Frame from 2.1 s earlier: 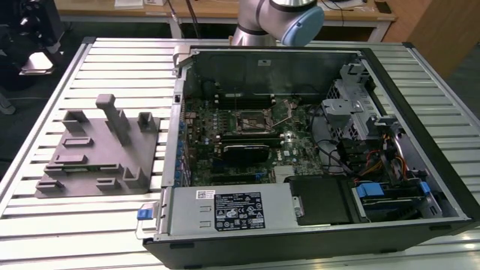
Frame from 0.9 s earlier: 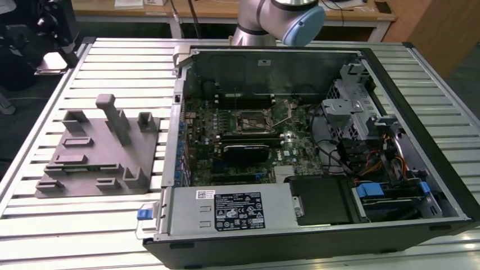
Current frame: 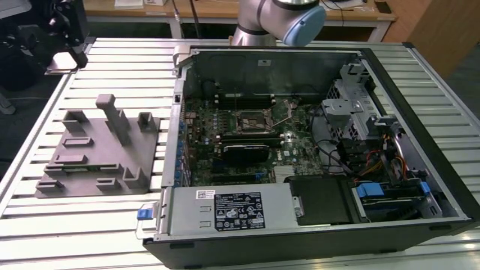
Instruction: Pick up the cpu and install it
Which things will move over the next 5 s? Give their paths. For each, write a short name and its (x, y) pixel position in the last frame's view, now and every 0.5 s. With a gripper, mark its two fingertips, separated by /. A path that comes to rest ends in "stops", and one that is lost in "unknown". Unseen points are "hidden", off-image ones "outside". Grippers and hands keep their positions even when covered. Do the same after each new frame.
silver square CPU: (62, 62) (68, 62) (74, 62) (79, 62) (86, 62) (92, 62) (100, 62) (108, 62) (116, 62) (124, 62) (132, 62)
gripper: (93, 82)/(66, 84) (98, 82)/(71, 83) (103, 81)/(76, 83) (107, 81)/(80, 83) (113, 81)/(87, 83) (120, 81)/(93, 83) (127, 81)/(101, 82) (135, 80)/(108, 82) (142, 80)/(116, 82) (149, 80)/(123, 82) (156, 80)/(130, 81)

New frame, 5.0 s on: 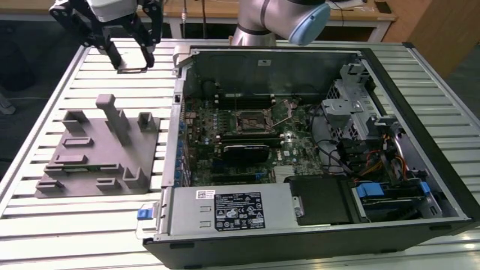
silver square CPU: (132, 62) (141, 61) (151, 61) (161, 61) (172, 61) (181, 61) (190, 60) (198, 60) (207, 60) (216, 60) (225, 61)
gripper: (156, 80)/(130, 81) (164, 79)/(138, 81) (174, 79)/(148, 81) (184, 79)/(158, 81) (192, 79)/(166, 80) (199, 79)/(173, 80) (206, 78)/(181, 80) (215, 78)/(190, 80) (225, 78)/(199, 79) (233, 78)/(208, 79) (241, 77)/(216, 79)

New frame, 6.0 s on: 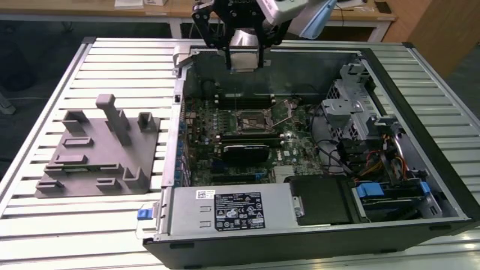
silver square CPU: (244, 62) (253, 62) (261, 64) (267, 67) (271, 71) (272, 74) (272, 78) (272, 82) (271, 86) (270, 90) (269, 93)
gripper: (258, 78)/(233, 79) (266, 78)/(241, 80) (273, 79)/(248, 81) (278, 81)/(254, 83) (281, 85)/(257, 86) (282, 88)/(258, 89) (282, 92)/(258, 93) (281, 95)/(258, 97) (280, 99)/(258, 100) (279, 102)/(257, 103) (278, 104)/(256, 105)

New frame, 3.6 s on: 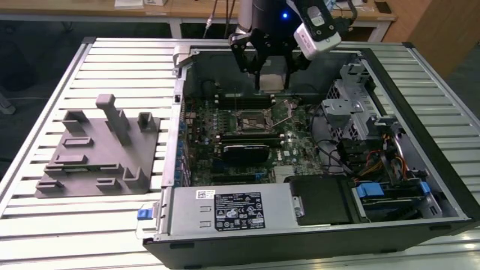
silver square CPU: (271, 83) (270, 87) (269, 90) (268, 93) (266, 94) (265, 94) (264, 95) (263, 95) (262, 96) stops
gripper: (281, 96)/(258, 98) (280, 100)/(257, 101) (279, 102)/(257, 104) (278, 104)/(256, 106) (276, 105)/(255, 106) (275, 105)/(254, 106) (273, 105)/(253, 106) (272, 105)/(252, 106) (271, 105)/(251, 106) stops

